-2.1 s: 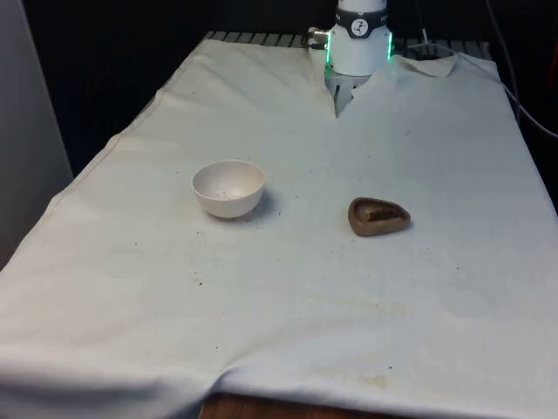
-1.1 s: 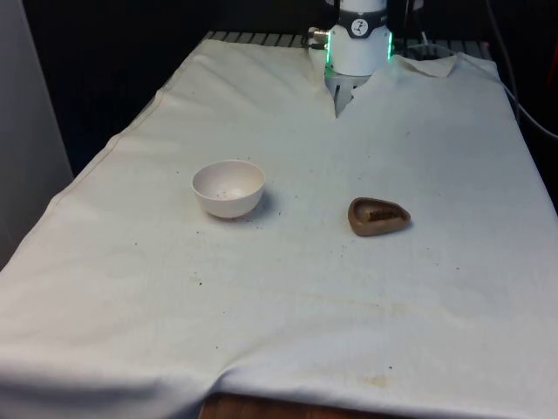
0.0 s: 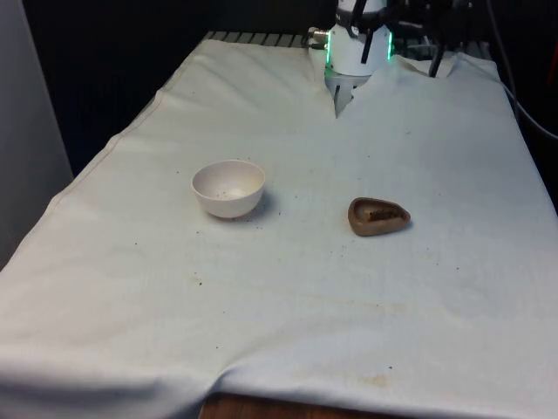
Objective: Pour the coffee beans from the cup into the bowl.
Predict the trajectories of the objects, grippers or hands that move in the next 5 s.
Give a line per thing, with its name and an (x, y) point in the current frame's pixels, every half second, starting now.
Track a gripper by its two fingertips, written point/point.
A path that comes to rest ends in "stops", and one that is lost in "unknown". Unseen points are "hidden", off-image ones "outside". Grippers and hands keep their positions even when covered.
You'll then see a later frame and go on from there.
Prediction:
black robot gripper: (363, 62)/(432, 76) (361, 86)/(429, 99) (359, 110)/(426, 122) (359, 133)/(425, 142) (362, 155)/(428, 160) (357, 169)/(423, 168) (340, 181)/(404, 180) (325, 193)/(387, 190) (318, 202)/(378, 200) (313, 208)/(373, 209) (313, 210)/(373, 212)

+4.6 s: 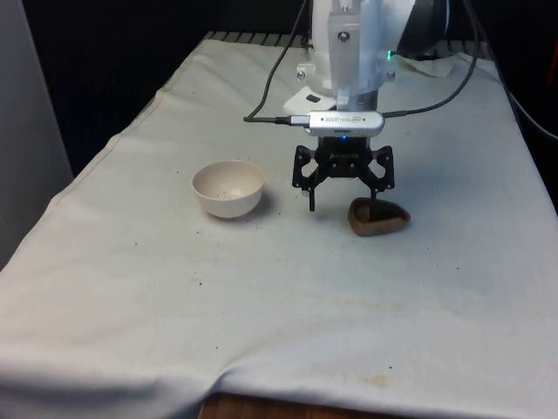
brown wooden cup: (378, 216) (378, 216) (378, 216) (377, 216) (376, 216) (374, 216) (374, 216) (378, 202) (376, 179) (373, 154) (353, 139)
dark coffee beans: (383, 215) (383, 215) (383, 215) (382, 215) (381, 215) (380, 215) (379, 215) (383, 200) (381, 177) (377, 153) (357, 138)
black robot gripper: (312, 209)/(372, 211) (313, 210)/(374, 213) (314, 211)/(375, 214) (317, 213)/(374, 215) (329, 215)/(365, 216) (340, 217)/(357, 217) (343, 217)/(355, 217) (345, 203)/(358, 203) (343, 180)/(356, 180) (339, 156)/(352, 156) (319, 139)/(332, 140)

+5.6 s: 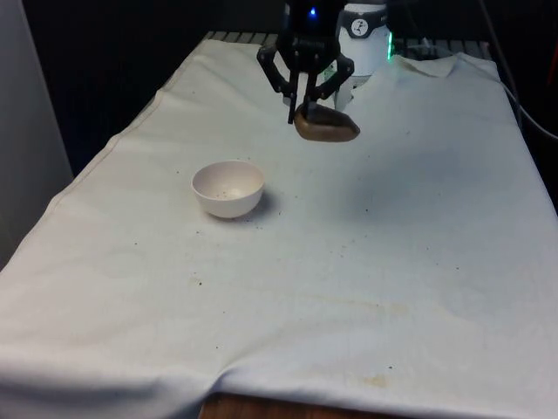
brown wooden cup: (324, 123) (301, 118) (277, 113) (256, 110) (235, 107) (221, 108) (203, 114) (188, 118) (193, 124) (191, 128) (183, 128)
dark coffee beans: (329, 122) (305, 117) (282, 113) (260, 110) (239, 107) (224, 108) (207, 115) (192, 119) (197, 126) (194, 130) (187, 130)
black robot gripper: (290, 122)/(303, 123) (267, 115)/(280, 117) (244, 109)/(257, 111) (223, 104)/(236, 107) (202, 98)/(215, 102) (189, 95)/(202, 101) (173, 100)/(185, 106) (159, 101)/(170, 108) (167, 104)/(177, 113) (165, 107)/(174, 116) (160, 104)/(168, 114)

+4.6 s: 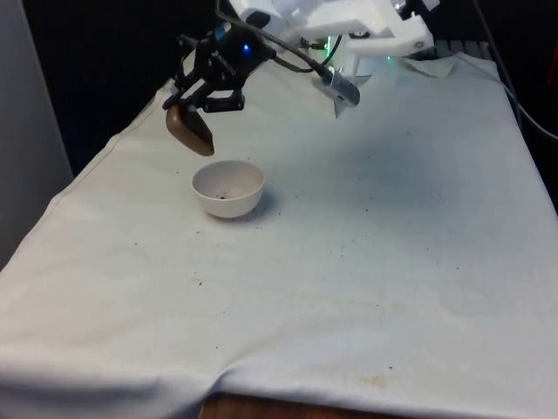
brown wooden cup: (190, 129) (181, 127) (186, 119) (190, 113) (193, 109) (201, 106) (217, 101) (227, 97) (227, 93) (229, 87) (234, 81)
dark coffee beans: (194, 131) (186, 130) (191, 123) (195, 118) (199, 121) (214, 141) (227, 177) (232, 196) stops
black robot gripper: (165, 107)/(173, 117) (159, 103)/(167, 113) (166, 92)/(173, 103) (173, 84)/(178, 95) (179, 78)/(183, 90) (191, 73)/(194, 86) (211, 66)/(212, 79) (223, 61)/(223, 74) (224, 57)/(223, 69) (228, 50)/(226, 63) (236, 44)/(233, 56)

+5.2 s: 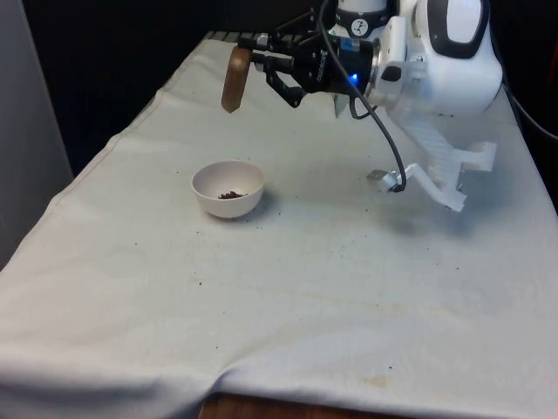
brown wooden cup: (236, 79) (236, 79) (237, 79) (238, 82) (237, 84) (235, 81) (236, 91) (237, 104) (241, 115) (246, 125) (252, 135)
black robot gripper: (239, 42)/(235, 54) (240, 42)/(236, 54) (240, 43)/(237, 55) (240, 45)/(237, 58) (238, 46)/(236, 58) (234, 43)/(232, 55) (232, 54)/(231, 66) (231, 67)/(232, 79) (232, 80)/(234, 92) (235, 91)/(238, 103) (239, 104)/(243, 114)

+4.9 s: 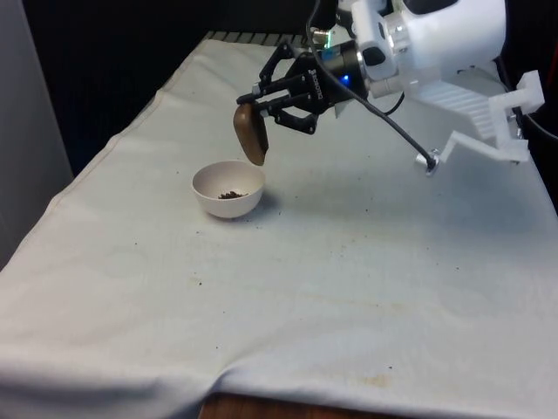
brown wooden cup: (251, 133) (257, 143) (264, 153) (271, 161) (279, 169) (288, 177) (298, 185) (306, 192) (315, 199) (323, 207) (332, 215)
black robot gripper: (238, 101)/(242, 112) (242, 113)/(247, 124) (247, 124)/(253, 134) (252, 134)/(259, 144) (258, 144)/(266, 153) (266, 153)/(275, 162) (274, 163)/(283, 171) (281, 173)/(290, 180) (288, 183)/(298, 189) (294, 192)/(305, 198) (303, 201)/(314, 207)

